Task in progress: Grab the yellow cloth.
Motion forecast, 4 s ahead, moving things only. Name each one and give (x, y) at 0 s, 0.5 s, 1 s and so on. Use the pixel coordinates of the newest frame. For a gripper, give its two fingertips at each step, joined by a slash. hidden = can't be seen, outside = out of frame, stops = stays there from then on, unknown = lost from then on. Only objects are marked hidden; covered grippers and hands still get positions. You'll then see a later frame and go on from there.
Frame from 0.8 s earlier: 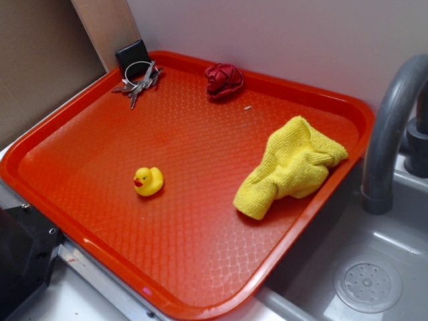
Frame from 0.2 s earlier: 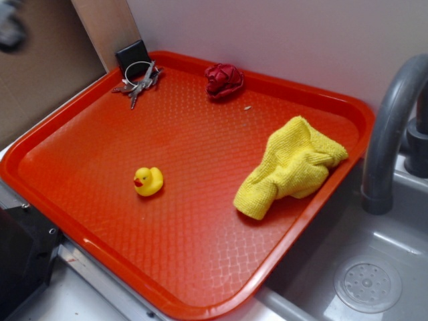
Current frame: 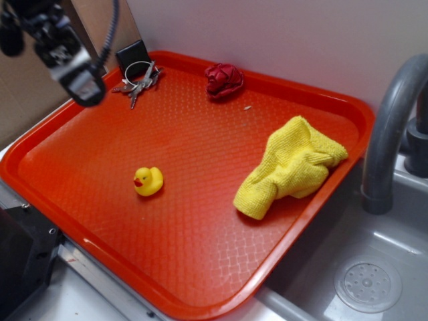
yellow cloth: (290, 167) (290, 167) (290, 167) (290, 167) (293, 172) (292, 180) (284, 181) (264, 172) (181, 106)
black robot gripper: (92, 101)/(76, 48) (140, 133)/(151, 77) (149, 139)/(167, 82) (233, 163)/(244, 110) (275, 189)/(295, 126) (288, 207)/(311, 139) (283, 200)/(299, 148) (264, 180)/(275, 145) (179, 98)/(187, 69)

